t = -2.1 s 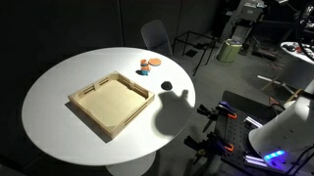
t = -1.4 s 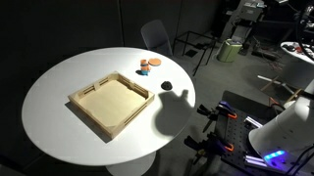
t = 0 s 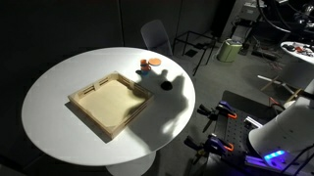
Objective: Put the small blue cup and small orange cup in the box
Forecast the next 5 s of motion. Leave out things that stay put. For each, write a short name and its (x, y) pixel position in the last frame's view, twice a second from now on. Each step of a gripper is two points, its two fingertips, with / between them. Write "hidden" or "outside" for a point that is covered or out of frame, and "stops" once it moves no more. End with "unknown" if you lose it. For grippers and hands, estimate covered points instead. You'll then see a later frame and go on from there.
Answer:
gripper: outside outside/(183, 6) (176, 13)/(175, 19) (175, 15)/(173, 21) (171, 17)/(169, 23) (160, 27)/(158, 33) (157, 40)/(156, 46) (155, 50)/(154, 57) (153, 55)/(152, 62) (150, 52)/(149, 58) (149, 53)/(148, 60)

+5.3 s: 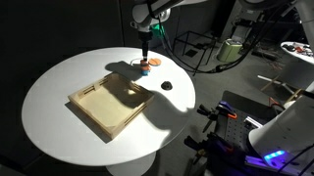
gripper: (147, 54)/(146, 61) (144, 55)/(143, 62) (145, 58)/(145, 64) (147, 59)/(146, 64) (147, 62)/(147, 62) (146, 60)/(146, 60) (145, 57)/(145, 60) (145, 54)/(145, 60) (144, 52)/(143, 59) (143, 54)/(142, 60) (144, 57)/(143, 63)

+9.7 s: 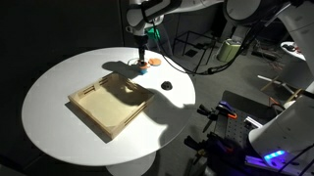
small orange cup: (141, 62) (140, 61) (137, 54) (133, 47) (134, 56) (136, 70) (138, 83) (138, 85) (137, 83) (134, 78) (133, 76)
small blue cup: (142, 66) (142, 65) (138, 59) (134, 52) (135, 61) (138, 75) (140, 89) (139, 90) (138, 89) (135, 83) (134, 82)
gripper: (143, 61)/(143, 64) (143, 59)/(143, 62) (140, 53)/(140, 56) (136, 45)/(136, 48) (132, 43)/(133, 47) (133, 58)/(136, 62) (139, 80)/(144, 84) (139, 85)/(144, 90) (138, 80)/(143, 85) (135, 75)/(140, 79) (133, 72)/(138, 77)

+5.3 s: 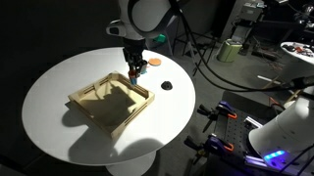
small orange cup: (132, 75) (128, 77) (123, 79) (124, 85) (125, 90) (126, 93) stops
small blue cup: (133, 81) (129, 83) (125, 85) (125, 91) (126, 96) stops
gripper: (133, 72)/(138, 77) (129, 73)/(134, 78) (125, 77)/(129, 82) (126, 86)/(130, 90) (126, 90)/(130, 94) (125, 90)/(130, 95) (122, 86)/(130, 95) (117, 81)/(125, 91) (119, 69)/(123, 81) (133, 67)/(131, 78) (148, 65)/(142, 76)

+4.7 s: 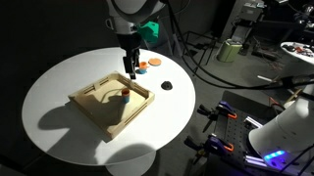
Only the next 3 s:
gripper: (138, 67)/(135, 78) (151, 63)/(144, 74) (159, 57)/(150, 68) (160, 56)/(150, 67) (168, 57)/(157, 65) (177, 52)/(166, 60) (178, 52)/(167, 60)

